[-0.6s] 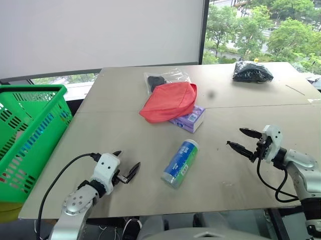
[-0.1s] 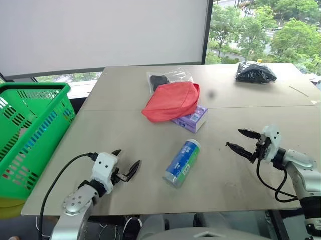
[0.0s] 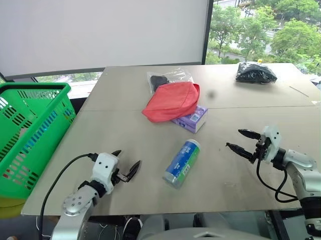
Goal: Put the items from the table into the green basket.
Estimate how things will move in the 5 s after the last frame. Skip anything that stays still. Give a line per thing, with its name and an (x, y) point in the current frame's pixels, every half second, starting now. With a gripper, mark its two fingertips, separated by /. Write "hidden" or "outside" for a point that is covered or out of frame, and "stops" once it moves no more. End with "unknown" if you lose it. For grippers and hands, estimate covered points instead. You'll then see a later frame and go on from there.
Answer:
red fabric pouch: (173, 101) (177, 101) (182, 101) (185, 99) (194, 79) (256, 76) (275, 92) (273, 108) (272, 114) (270, 113) (268, 112)
purple tissue pack: (189, 115) (193, 116) (197, 116) (202, 117) (203, 116) (190, 115) (184, 115) (184, 115) (165, 107) (116, 87) (68, 67)
blue and green labelled canister: (182, 163) (185, 164) (189, 164) (192, 164) (193, 164) (182, 164) (179, 164) (179, 164) (178, 164) (176, 164) (175, 164)
left gripper: (121, 150)/(140, 160) (118, 139)/(139, 150) (114, 129)/(138, 139) (108, 131)/(134, 141) (117, 114)/(141, 125) (160, 106)/(177, 124) (166, 105)/(178, 124) (168, 104)/(174, 125) (156, 98)/(159, 120) (109, 79)/(115, 103) (62, 60)/(71, 86)
right gripper: (238, 130)/(226, 143) (207, 115)/(198, 132) (176, 101)/(170, 121) (178, 104)/(176, 113) (195, 71)/(193, 74) (260, 61)/(259, 65) (262, 82)/(257, 90) (241, 106)/(231, 118) (229, 117)/(216, 133) (213, 109)/(202, 127) (197, 100)/(188, 121)

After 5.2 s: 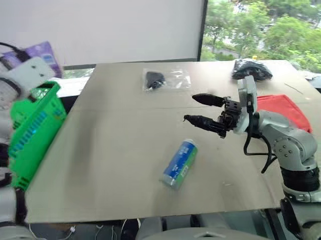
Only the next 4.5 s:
red fabric pouch: (277, 116) (292, 125) (296, 128) (280, 121) (272, 118) (272, 118) (275, 118) (278, 119) (282, 121) (286, 122)
purple tissue pack: (33, 62) (16, 112) (9, 140) (3, 150) (0, 155) (0, 155) (0, 153) (1, 150) (1, 148) (2, 145)
blue and green labelled canister: (180, 164) (188, 164) (190, 164) (183, 164) (181, 165) (182, 165) (150, 123) (102, 122) (52, 135) (2, 148)
left gripper: (28, 58)/(40, 85) (8, 84)/(16, 101) (43, 101)/(58, 107) (136, 136)/(152, 143) (175, 155)/(191, 163) (175, 159)/(191, 166) (143, 120)/(159, 126) (134, 114)/(150, 120) (133, 119)/(150, 126) (131, 124)/(150, 131)
right gripper: (192, 97)/(184, 117) (187, 93)/(182, 113) (201, 104)/(196, 125) (226, 131)/(219, 151) (232, 144)/(226, 165) (230, 145)/(226, 166) (217, 121)/(214, 142) (215, 115)/(210, 135) (217, 115)/(208, 133) (219, 115)/(207, 130)

